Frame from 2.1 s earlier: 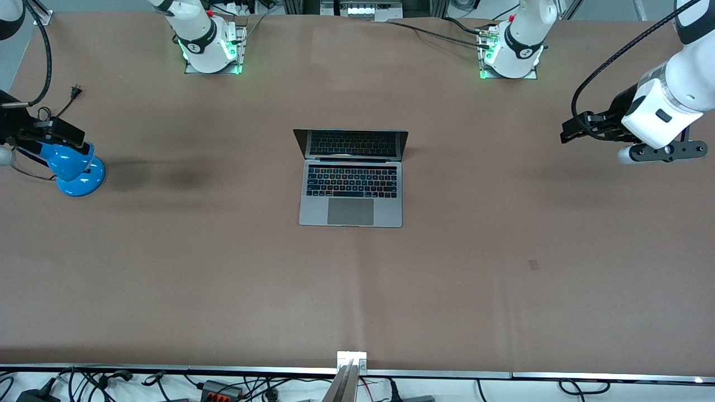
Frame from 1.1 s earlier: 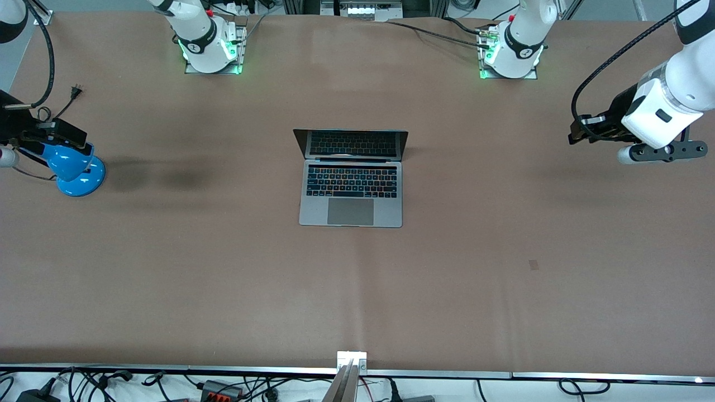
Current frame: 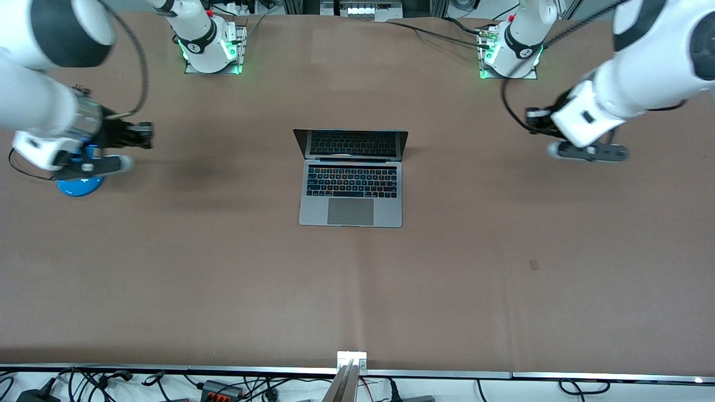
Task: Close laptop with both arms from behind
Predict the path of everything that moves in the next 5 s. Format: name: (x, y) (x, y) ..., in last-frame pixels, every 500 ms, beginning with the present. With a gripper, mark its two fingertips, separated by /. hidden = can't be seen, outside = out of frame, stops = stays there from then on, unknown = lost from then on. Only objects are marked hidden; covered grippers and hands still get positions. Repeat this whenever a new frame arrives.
silver laptop: (351, 178) (351, 178) (351, 178) (351, 178) (351, 180) (351, 184) (351, 189) stops
robot's left gripper: (531, 130)/(531, 130) (462, 107)/(463, 107) (413, 100)/(414, 101) (392, 102)/(392, 102) (394, 114)/(394, 114) (395, 134)/(395, 135) (397, 152)/(397, 152) (396, 169)/(396, 169) (392, 183)/(392, 183) (390, 189)/(390, 189) (390, 193)/(390, 193)
robot's right gripper: (149, 145)/(150, 145) (230, 128)/(231, 128) (270, 110)/(270, 110) (298, 110)/(299, 110) (301, 124)/(301, 124) (303, 132)/(304, 132) (307, 150)/(307, 150) (307, 173)/(307, 173) (307, 192)/(308, 192) (307, 203)/(307, 202) (307, 205)/(308, 205)

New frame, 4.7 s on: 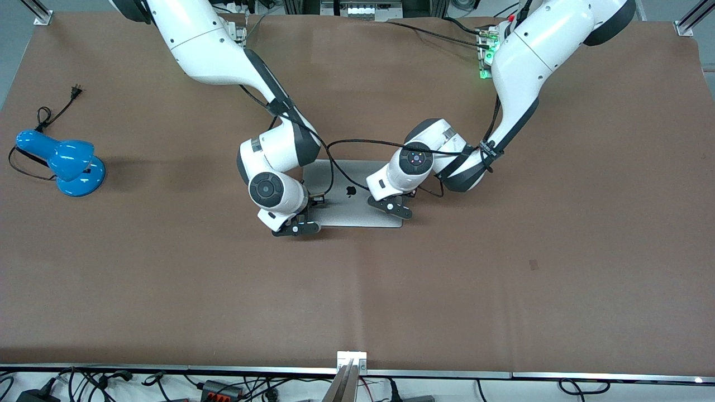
robot's left gripper: (389, 191)/(389, 191) (395, 196)/(396, 196) (429, 196)/(429, 196) (496, 181)/(497, 181) (532, 150)/(532, 150) (521, 151)/(522, 151) (525, 159)/(525, 159) (565, 160)/(580, 162) (566, 160)/(610, 163) (580, 142)/(622, 143) (573, 142)/(616, 143)
robot's right gripper: (307, 204)/(308, 204) (308, 205)/(308, 205) (284, 216)/(284, 216) (243, 207)/(252, 207) (177, 197)/(214, 200) (134, 190)/(173, 196) (60, 186)/(102, 194) (33, 178)/(79, 182) (43, 161)/(88, 164) (52, 144)/(95, 147) (51, 136)/(94, 138)

